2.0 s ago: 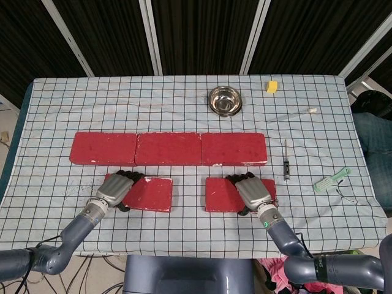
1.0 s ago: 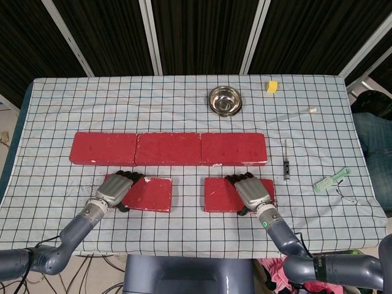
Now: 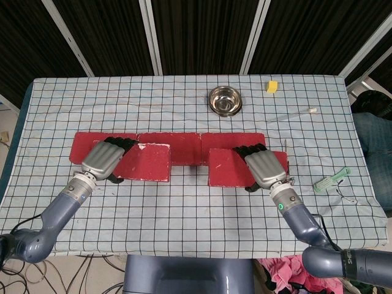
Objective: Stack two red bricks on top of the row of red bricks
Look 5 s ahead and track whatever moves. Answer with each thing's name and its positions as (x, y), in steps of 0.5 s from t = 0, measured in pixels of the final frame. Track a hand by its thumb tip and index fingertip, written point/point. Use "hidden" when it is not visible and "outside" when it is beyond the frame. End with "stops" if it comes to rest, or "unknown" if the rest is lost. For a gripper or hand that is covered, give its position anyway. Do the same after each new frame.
red brick with white chips: (130, 161) (124, 140) (129, 138) (131, 141) (130, 142) (126, 142) (130, 142) (134, 143) (136, 144) stops
red brick: (248, 168) (242, 149) (229, 145) (221, 145) (213, 145) (207, 145) (202, 144) (203, 143) (204, 142) stops
left robot hand: (123, 180)/(138, 142) (117, 159)/(131, 122) (123, 156)/(135, 119) (123, 157)/(136, 123) (123, 157)/(136, 123) (119, 157)/(131, 124) (123, 157)/(136, 124) (127, 157)/(141, 125) (129, 158)/(143, 126) stops
right robot hand: (246, 189)/(233, 149) (240, 168)/(226, 129) (228, 161)/(214, 126) (220, 161)/(206, 127) (212, 160)/(198, 126) (206, 160)/(192, 126) (201, 159)/(187, 126) (202, 159)/(188, 124) stops
human hand on the left: outside outside outside outside outside outside outside outside (380, 146)/(375, 144) (361, 124)/(355, 122) (361, 113)/(354, 112)
human hand on the right: outside outside outside outside outside outside outside outside (388, 166)/(384, 169) (383, 164)/(378, 169) (380, 162)/(374, 165)

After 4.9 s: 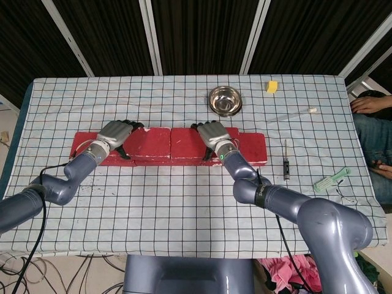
left robot hand: (130, 158)/(144, 126) (130, 158)/(145, 126) (130, 159)/(145, 126) (130, 158)/(144, 126) (130, 158)/(144, 126) (131, 158)/(145, 126) (131, 158)/(146, 126) (131, 159)/(146, 127) (130, 159)/(146, 126) (129, 158)/(144, 125) (122, 155)/(137, 120)
right robot hand: (203, 160)/(190, 126) (203, 160)/(190, 124) (204, 160)/(190, 124) (203, 160)/(189, 124) (201, 159)/(187, 122) (204, 154)/(191, 116) (207, 151)/(195, 112) (209, 151)/(198, 112) (211, 151)/(200, 112) stops
human hand on the left: (358, 112)/(352, 110) (374, 119)/(366, 117) (373, 127)/(363, 125) (371, 131)/(360, 129) stops
human hand on the right: (379, 162)/(373, 165) (384, 161)/(379, 164) (383, 154)/(382, 165) (382, 152)/(379, 162) stops

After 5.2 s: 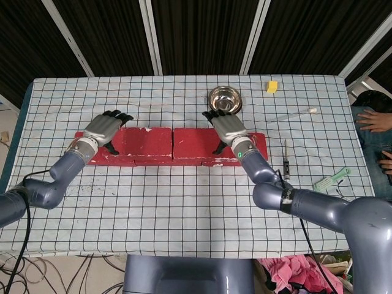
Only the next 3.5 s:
left robot hand: (118, 153)/(134, 118) (84, 167)/(98, 132) (80, 173)/(93, 138) (88, 173)/(100, 138) (91, 173)/(104, 138) (92, 173)/(106, 138) (86, 173)/(100, 137) (72, 177)/(84, 137)
right robot hand: (213, 153)/(202, 113) (215, 153)/(205, 114) (218, 152)/(208, 112) (220, 151)/(211, 111) (220, 151)/(212, 111) (222, 151)/(213, 111) (222, 151)/(214, 111) (246, 146)/(241, 102)
human hand on the right: (382, 152)/(379, 162) (382, 152)/(379, 162) (382, 152)/(379, 162) (382, 152)/(379, 162) (382, 152)/(379, 162) (389, 154)/(388, 163) (390, 155)/(386, 159) (387, 153)/(390, 160)

